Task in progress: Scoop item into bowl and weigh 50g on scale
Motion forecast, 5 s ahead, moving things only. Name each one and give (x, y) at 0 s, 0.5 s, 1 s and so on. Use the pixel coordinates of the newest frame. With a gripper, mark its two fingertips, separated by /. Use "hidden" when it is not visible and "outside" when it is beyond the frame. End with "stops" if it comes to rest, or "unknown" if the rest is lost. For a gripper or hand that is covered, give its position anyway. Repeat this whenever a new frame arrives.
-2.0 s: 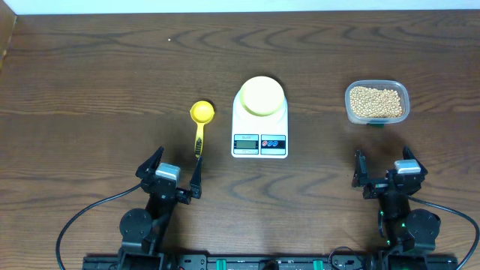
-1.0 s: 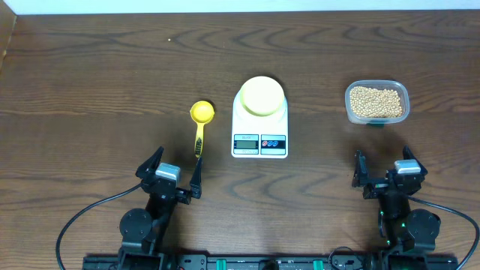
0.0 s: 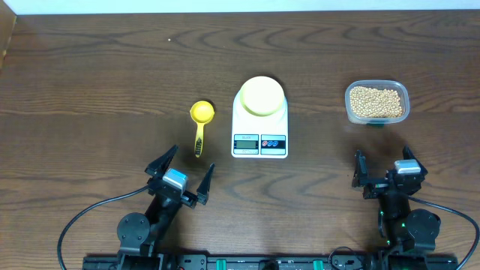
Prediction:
robot's left gripper: (178, 147)/(212, 165) (167, 141)/(205, 158) (174, 122)/(210, 136) (175, 140)/(209, 143) (170, 138)/(205, 136) (179, 140)/(209, 139) (184, 133)/(211, 131) (191, 140)/(210, 139) (195, 136)/(210, 135) (198, 135)/(209, 135) (199, 136)/(207, 135)

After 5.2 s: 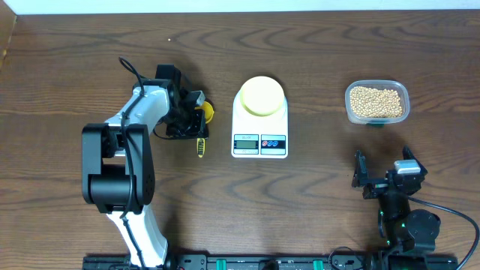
yellow measuring scoop: (202, 123) (200, 117) (199, 110) (196, 103) (193, 92) (205, 83) (222, 72) (246, 62) (272, 53) (295, 49) (316, 55)
robot's left gripper: (200, 136)/(206, 135) (203, 135)/(205, 135) (204, 136)/(205, 136) (201, 109)/(202, 109) (201, 100)/(202, 99) (214, 95)/(214, 94) (233, 85)/(234, 85) (235, 71)/(236, 71) (269, 59)/(270, 59) (318, 61)/(319, 61) (341, 66)/(342, 65)
robot's right gripper: (358, 152)/(401, 149) (358, 152)/(401, 148) (358, 152)/(401, 148) (358, 152)/(401, 149) (358, 152)/(401, 148) (343, 156)/(379, 146) (350, 155)/(384, 138) (345, 115)/(377, 104) (338, 105)/(345, 109) (344, 97)/(340, 109) (346, 95)/(341, 105)

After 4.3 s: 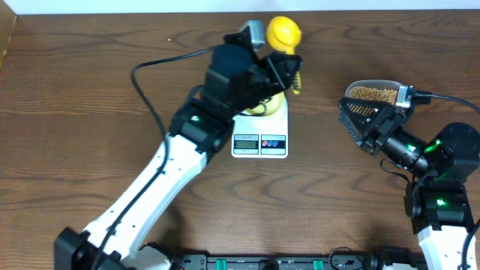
yellow measuring scoop: (287, 47) (308, 52) (328, 58) (341, 61) (341, 62) (341, 63) (341, 64) (341, 64) (340, 67) (335, 76) (320, 79)
robot's left gripper: (301, 59)/(301, 59) (334, 60)/(335, 60) (350, 73)/(351, 72) (352, 75)/(353, 74) (352, 76)/(353, 76) (352, 76)/(353, 76) (352, 76)/(353, 76) (343, 78)/(362, 74) (320, 61)/(338, 56) (306, 67)/(323, 62) (299, 70)/(315, 65)
robot's right gripper: (341, 100)/(339, 113) (347, 94)/(341, 106) (346, 95)/(341, 105) (344, 98)/(341, 104) (344, 99)/(341, 103) (343, 101)/(341, 103) (341, 102)/(341, 102) (343, 100)/(343, 100) (339, 108)/(339, 108) (335, 116)/(335, 116) (325, 122)/(325, 122)

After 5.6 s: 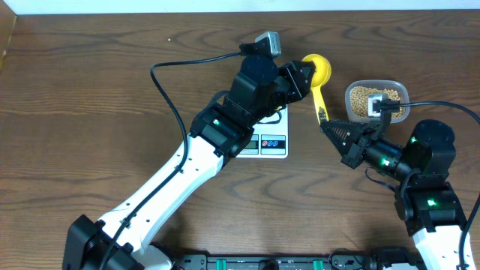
robot's left gripper: (300, 70)/(313, 65) (299, 69)/(309, 65) (300, 69)/(308, 67) (303, 68)/(305, 68) (303, 68)/(305, 67) (303, 68)/(305, 67) (307, 71)/(308, 70) (308, 73)/(309, 72) (308, 74)/(309, 73) (309, 76)/(310, 75) (308, 78)/(312, 74)
robot's right gripper: (323, 123)/(323, 123) (324, 121)/(324, 121) (322, 123)/(322, 123) (322, 123)/(322, 123) (320, 123)/(325, 120) (321, 115)/(328, 111) (326, 109)/(330, 107) (328, 105)/(332, 104) (330, 104)/(332, 103) stops

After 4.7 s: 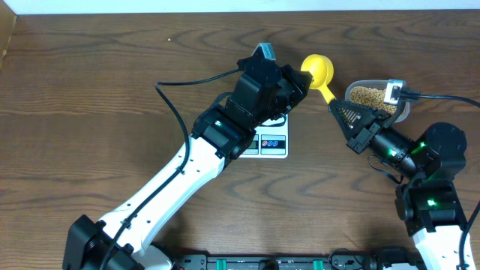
yellow measuring scoop: (323, 81) (325, 81) (347, 84) (341, 86) (325, 86) (319, 87) (314, 93) stops
robot's left gripper: (309, 76)/(310, 76) (299, 88)/(315, 76) (294, 93)/(315, 86) (273, 78)/(293, 80) (287, 98)/(302, 97) (291, 94)/(303, 93) (291, 89)/(303, 88) (292, 85)/(304, 84) (292, 84)/(304, 82) (292, 84)/(304, 82) (287, 84)/(309, 81)
robot's right gripper: (332, 102)/(332, 102) (334, 101)/(334, 101) (359, 97)/(359, 97) (354, 99)/(354, 99) (343, 99)/(343, 99) (334, 102)/(334, 102) (330, 107)/(330, 107) (324, 111)/(324, 111) (323, 112)/(323, 112) (323, 112)/(323, 112) (326, 108)/(326, 108)

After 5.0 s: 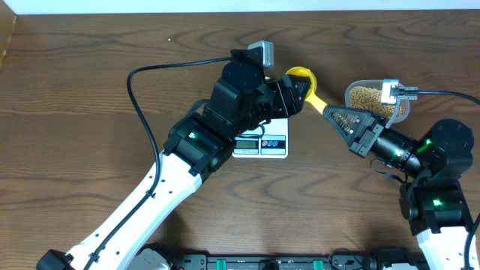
yellow measuring scoop: (312, 94) (348, 73) (347, 78) (330, 83) (326, 83) (322, 84) (334, 78) (356, 75) (387, 82) (410, 95) (410, 99)
robot's left gripper: (287, 84)/(309, 81) (282, 91)/(308, 87) (287, 90)/(302, 88) (295, 87)/(296, 87) (296, 85)/(298, 84) (297, 84)/(298, 84) (297, 84)/(298, 84) (278, 119)/(279, 119) (257, 132)/(258, 132) (254, 138)/(255, 138) (258, 146)/(260, 146)
robot's right gripper: (326, 108)/(326, 108) (362, 88)/(362, 88) (360, 93)/(360, 93) (346, 98)/(346, 98) (338, 101)/(338, 101) (335, 103)/(335, 103) (335, 102)/(335, 102) (376, 86)/(376, 86) (388, 95)/(388, 95) (417, 104)/(417, 104) (415, 110)/(415, 110)

